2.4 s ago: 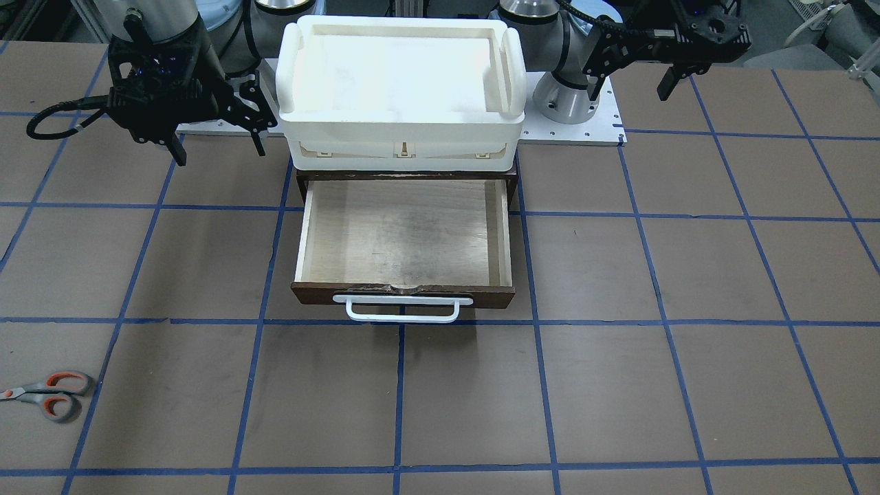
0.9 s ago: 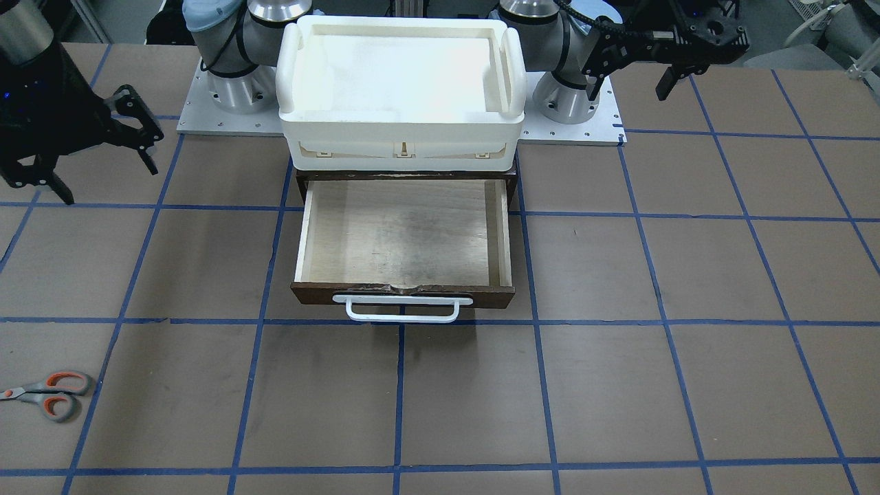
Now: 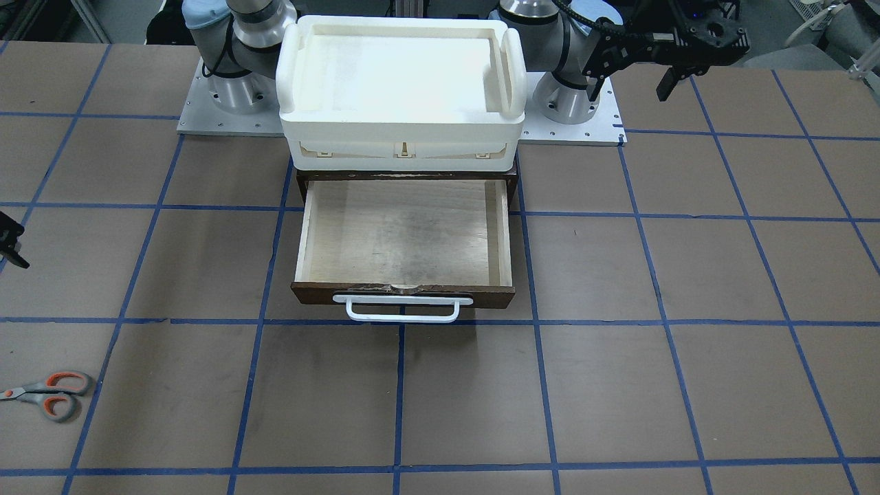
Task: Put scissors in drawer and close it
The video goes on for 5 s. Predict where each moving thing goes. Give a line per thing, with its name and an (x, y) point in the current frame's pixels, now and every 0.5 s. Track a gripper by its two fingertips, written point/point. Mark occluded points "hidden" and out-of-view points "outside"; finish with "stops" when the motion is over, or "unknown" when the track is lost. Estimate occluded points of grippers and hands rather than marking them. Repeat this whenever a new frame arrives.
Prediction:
orange and grey scissors: (41, 395) (41, 395) (41, 395) (41, 395) (41, 395) (41, 395) (41, 395) (40, 393) (34, 383) (44, 357) (66, 318)
robot's right gripper: (14, 267)/outside (3, 330)/outside (8, 362)/outside (11, 377)/outside (21, 376)/outside (25, 372)/(6, 424) (28, 370)/(10, 421) (18, 376)/(8, 407) (2, 375)/outside outside (11, 299)/(4, 313)

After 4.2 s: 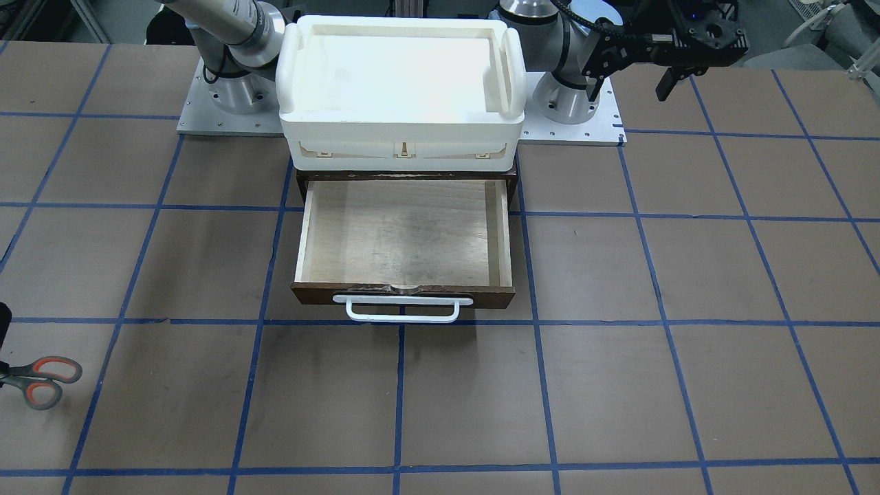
orange and grey scissors: (32, 380) (54, 341) (102, 306) (197, 279) (291, 251) (346, 235) (382, 224) (397, 227) (402, 236) (398, 248) (397, 250)
robot's left gripper: (656, 97)/(592, 98) (655, 97)/(591, 98) (659, 105)/(595, 105) (668, 99)/(603, 101) (669, 96)/(603, 97) (666, 91)/(601, 92) (663, 86)/(599, 88) (663, 84)/(599, 86) (663, 84)/(599, 86) (666, 90)/(603, 95) (663, 107)/(602, 115)
robot's right gripper: outside outside (40, 277)/(34, 289) (119, 252)/(114, 263) (241, 231)/(239, 242) (339, 201)/(339, 211) (362, 201)/(362, 211) (377, 211)/(377, 222) (380, 216)/(380, 228) (385, 190)/(375, 241) (351, 197)/(291, 231)

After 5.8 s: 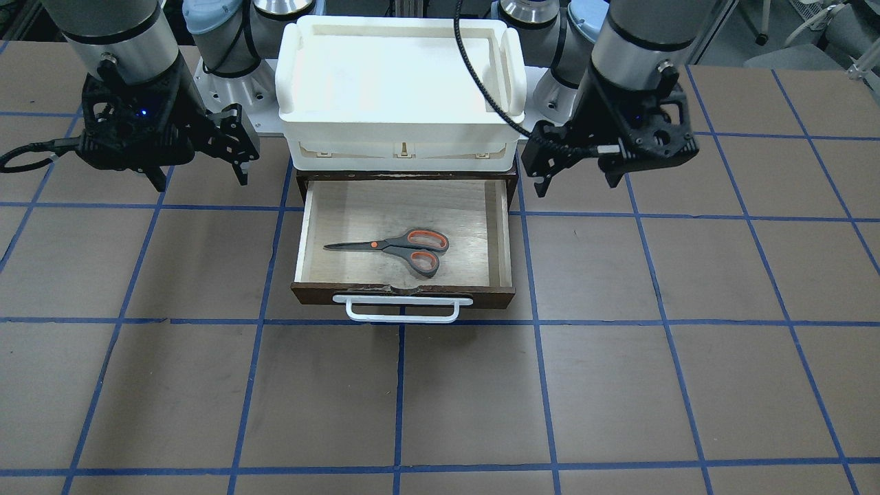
wooden drawer with white handle: (403, 245) (403, 245) (403, 245) (403, 245) (403, 242) (404, 229) (405, 216) (406, 205) (406, 201) stops
robot's left gripper: (582, 206)/(517, 216) (517, 277)/(453, 287) (478, 318)/(416, 325) (458, 346)/(397, 350) (445, 351)/(387, 354) (443, 332)/(386, 334) (437, 300)/(380, 300) (440, 257)/(386, 257) (449, 218)/(397, 216) (452, 236)/(398, 229) (465, 230)/(401, 220)

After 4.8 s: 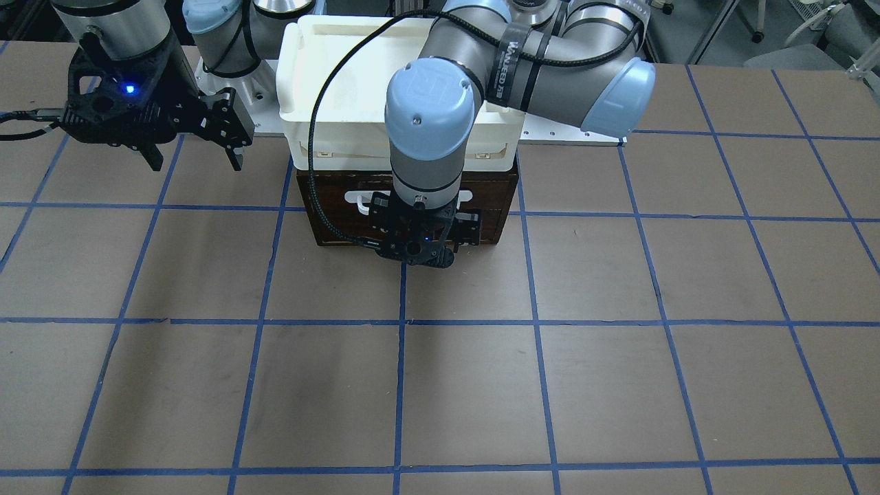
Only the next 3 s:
robot's left gripper: (454, 245)/(397, 236) (498, 185)/(429, 177) (585, 132)/(513, 130) (602, 143)/(531, 138) (604, 144)/(533, 139) (605, 141)/(533, 136) (605, 136)/(533, 131)

